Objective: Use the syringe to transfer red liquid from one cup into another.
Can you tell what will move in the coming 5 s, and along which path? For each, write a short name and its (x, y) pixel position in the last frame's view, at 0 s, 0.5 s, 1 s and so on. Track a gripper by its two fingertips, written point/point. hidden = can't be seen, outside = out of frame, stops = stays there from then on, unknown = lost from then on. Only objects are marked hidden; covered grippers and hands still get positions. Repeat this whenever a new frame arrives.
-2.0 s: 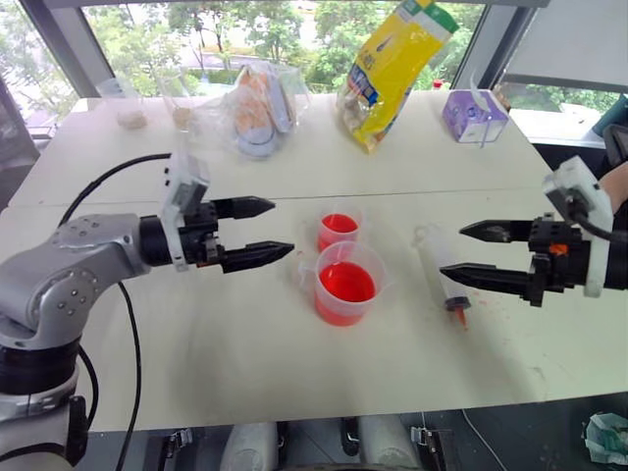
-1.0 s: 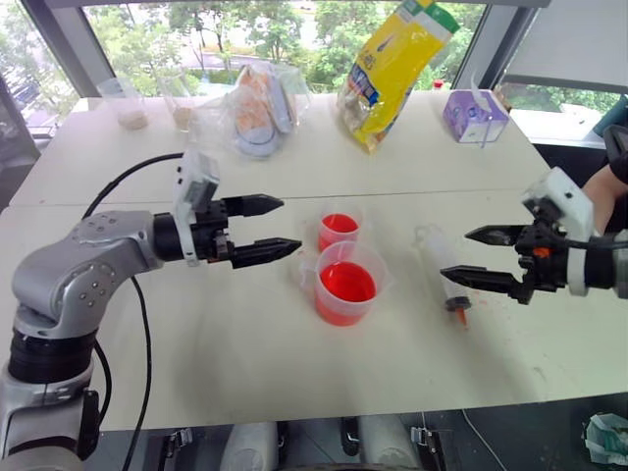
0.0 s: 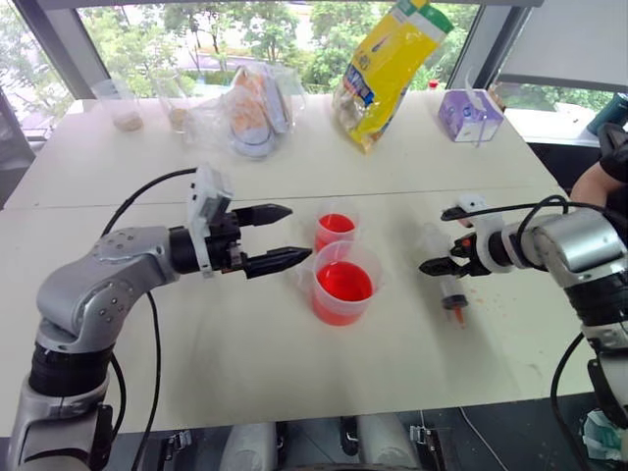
clear plastic syringe: (442, 270) (452, 254) (403, 181) (367, 207) (356, 245) (353, 249) (356, 247) (358, 245) (359, 242) (359, 239) (359, 222)
left gripper: (292, 211)/(313, 251) (291, 200)/(312, 242) (301, 184)/(316, 228) (306, 176)/(318, 221) (319, 170)/(330, 215) (344, 167)/(349, 213) (357, 178)/(357, 207) (366, 189)/(364, 199) (369, 188)/(366, 194) (368, 181)/(366, 188) (353, 168)/(358, 184)
right gripper: (448, 254)/(418, 268) (446, 242)/(424, 248) (414, 173)/(377, 178) (383, 193)/(344, 205) (368, 229)/(334, 246) (363, 232)/(331, 251) (365, 231)/(333, 249) (368, 228)/(334, 246) (370, 229)/(337, 247) (370, 229)/(337, 247) (371, 214)/(336, 231)

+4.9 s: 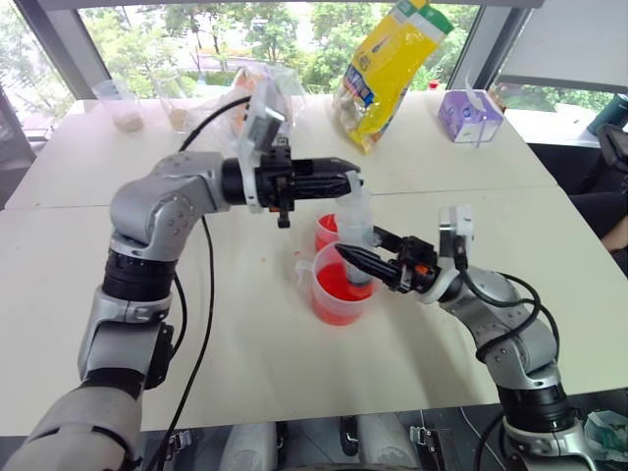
clear plastic syringe: (356, 235) (368, 166) (381, 97) (357, 139) (352, 155) (347, 166) (345, 170) (344, 171) (373, 135) (401, 100) (437, 178)
left gripper: (361, 169)/(364, 183) (322, 163)/(332, 190) (283, 157)/(299, 197) (310, 133)/(330, 175) (342, 105)/(366, 147) (364, 106)/(370, 118) (360, 118)/(363, 124) (357, 121)/(361, 127) (326, 125)/(338, 143) (295, 129)/(315, 158) (278, 156)/(301, 190)
right gripper: (368, 227)/(334, 245) (383, 161)/(345, 172) (397, 95)/(356, 99) (370, 134)/(336, 143) (364, 145)/(332, 159) (357, 154)/(327, 167) (356, 156)/(325, 169) (354, 154)/(324, 167) (387, 118)/(354, 123) (419, 82)/(384, 79) (439, 160)/(416, 156)

